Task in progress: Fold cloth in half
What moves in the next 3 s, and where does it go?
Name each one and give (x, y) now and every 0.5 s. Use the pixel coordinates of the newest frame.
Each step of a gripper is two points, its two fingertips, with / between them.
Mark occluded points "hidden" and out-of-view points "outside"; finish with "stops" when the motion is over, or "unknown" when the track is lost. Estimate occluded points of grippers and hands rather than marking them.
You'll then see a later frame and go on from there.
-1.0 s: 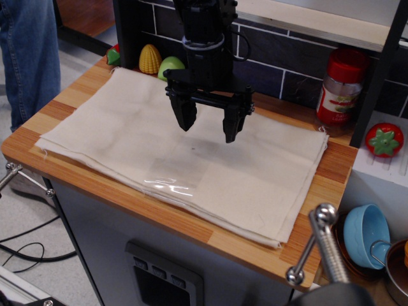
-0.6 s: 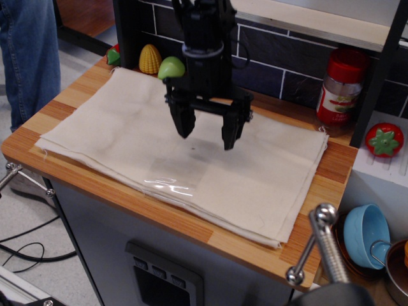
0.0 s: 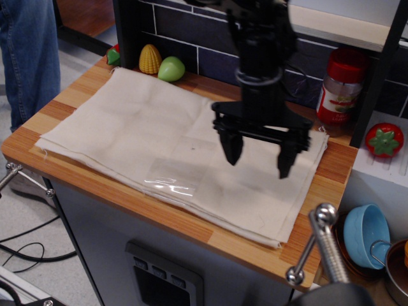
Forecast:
cream cloth: (188, 149) (188, 149) (191, 149) (195, 146) (194, 145) (176, 140) (161, 117)
black robot gripper: (233, 165)/(282, 178) (259, 174)/(307, 189) (275, 180)/(323, 196) (281, 177)/(315, 188) (282, 177)/(297, 179) (243, 139)/(259, 144) (194, 75)/(210, 80)

